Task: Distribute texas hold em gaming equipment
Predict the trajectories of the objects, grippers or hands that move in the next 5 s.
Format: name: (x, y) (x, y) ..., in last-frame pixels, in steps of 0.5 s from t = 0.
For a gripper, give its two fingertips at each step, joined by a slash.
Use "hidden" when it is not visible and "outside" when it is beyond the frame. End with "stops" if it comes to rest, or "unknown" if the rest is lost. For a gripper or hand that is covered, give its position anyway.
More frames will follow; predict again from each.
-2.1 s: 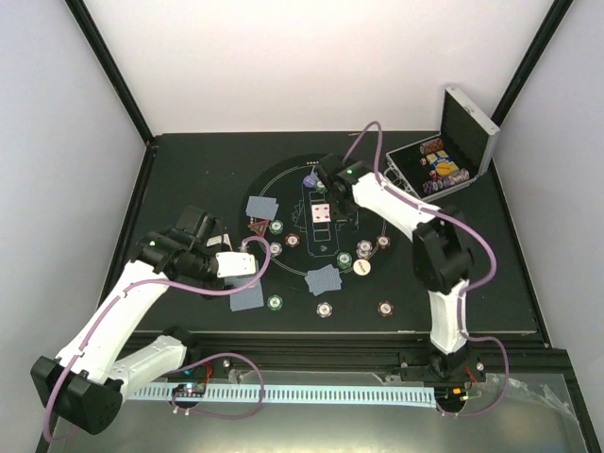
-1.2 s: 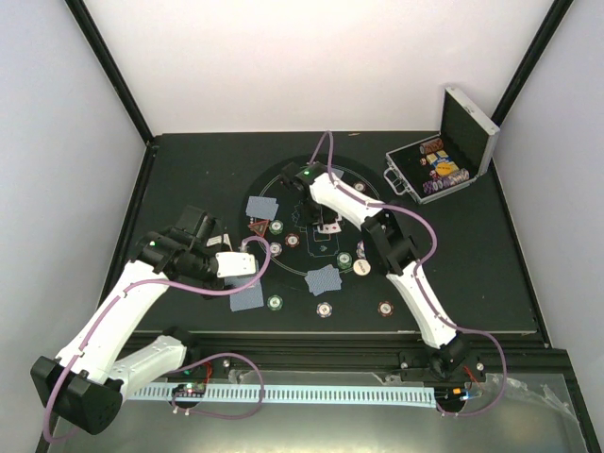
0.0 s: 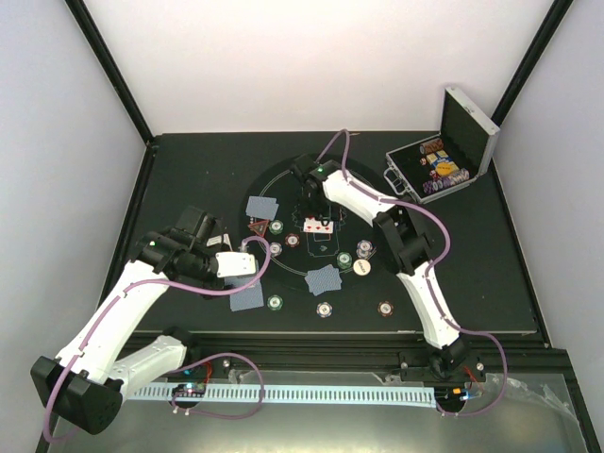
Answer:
right gripper: (314, 218)/(326, 223) (309, 215)/(331, 221) (297, 220)/(302, 232) (272, 249)/(274, 265) (258, 258)/(262, 273) (259, 258)/(262, 273) (262, 258)/(265, 272) (260, 259)/(263, 273) (258, 261)/(261, 274) (258, 262)/(261, 274) (254, 265)/(256, 276)

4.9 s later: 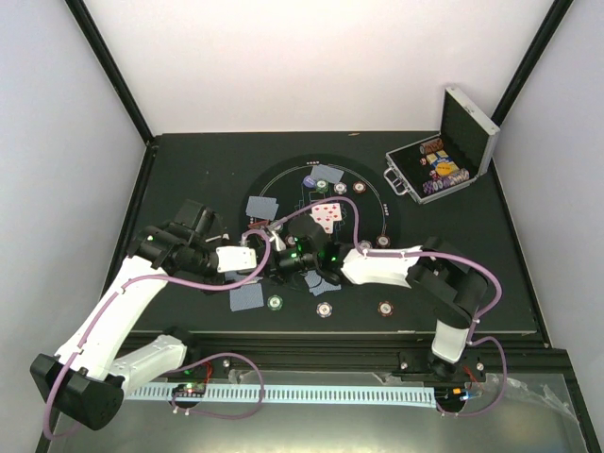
left gripper: (244, 268)/(243, 277) (244, 268)/(243, 277) (244, 269)/(242, 277) (244, 269)/(241, 279) (244, 270)/(240, 285) (243, 272)/(239, 291) stops

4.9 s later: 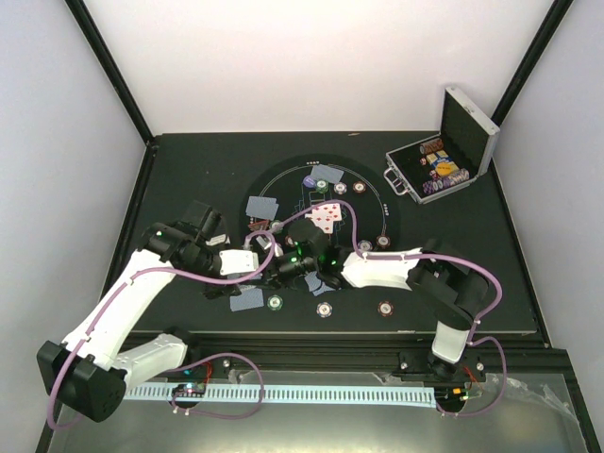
red-suited playing card: (248, 273) (250, 277) (250, 277) (251, 278) (261, 274) (279, 263) (296, 252) (312, 243) (326, 234) (328, 232) (321, 234)
right gripper: (251, 273)/(255, 285) (261, 269)/(263, 274) (259, 270)/(261, 274) (261, 271)/(263, 275) (270, 266)/(271, 271) (284, 256)/(285, 260) (298, 246)/(299, 250) (309, 238)/(312, 241) (319, 233)/(322, 232) (320, 231)/(325, 229) (309, 224)/(328, 229)

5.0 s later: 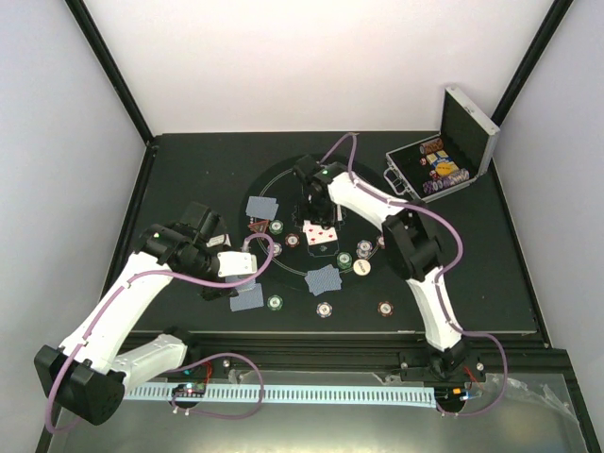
blue-backed playing card: (241, 280) (241, 279) (242, 277) (243, 276) (246, 276) (254, 275) (265, 267) (303, 236) (334, 218) (341, 220) (341, 219)
right gripper: (308, 223)/(328, 228) (283, 240)/(292, 251) (263, 258)/(270, 274) (252, 265)/(258, 279) (256, 269)/(259, 277) (264, 268)/(265, 273) (273, 261)/(275, 266) (310, 232)/(311, 237) (341, 215)/(343, 219) (350, 212)/(356, 220) (332, 216)/(342, 231)

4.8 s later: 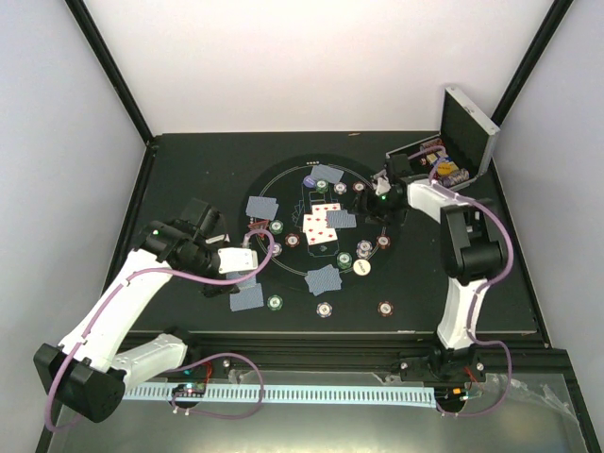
blue-backed playing card: (242, 277) (242, 277) (243, 276) (245, 274) (251, 273) (257, 269) (271, 267) (289, 256) (320, 227) (338, 210) (337, 213)
deck of blue-backed cards: (241, 277) (241, 277) (242, 276) (242, 275) (242, 275) (242, 275) (242, 275) (243, 276) (236, 275) (228, 277) (225, 283)
left gripper: (244, 272)/(239, 290) (244, 272)/(239, 290) (245, 270)/(242, 289) (246, 269)/(242, 288) (246, 269)/(243, 288) (246, 269)/(242, 288) (246, 270)/(241, 288) (246, 270)/(241, 288) (237, 268)/(232, 288) (226, 268)/(222, 289) (220, 271)/(217, 291)
right gripper: (354, 205)/(364, 221) (287, 239)/(297, 253) (258, 264)/(262, 280) (252, 265)/(256, 278) (256, 268)/(258, 275) (263, 265)/(265, 270) (266, 262)/(268, 266) (287, 247)/(289, 250) (322, 217)/(324, 221) (347, 197)/(350, 204) (359, 194)/(363, 206)

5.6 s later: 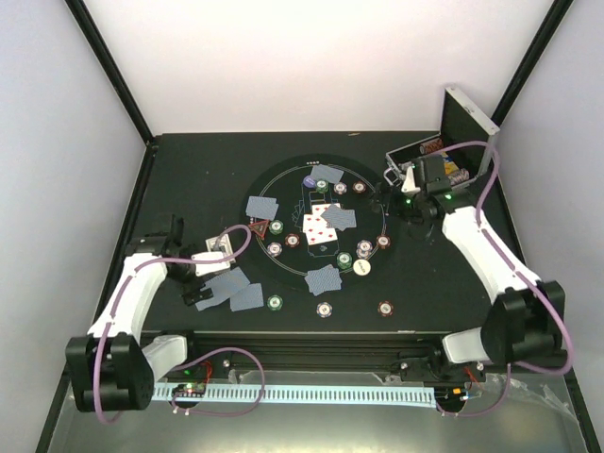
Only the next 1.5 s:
left gripper: (213, 274)/(211, 293) (210, 233)/(219, 255) (198, 229)/(220, 243) (183, 219)/(224, 235)
right gripper: (374, 190)/(377, 209) (424, 224)/(441, 210) (426, 225)/(450, 215) (416, 226)/(449, 219)

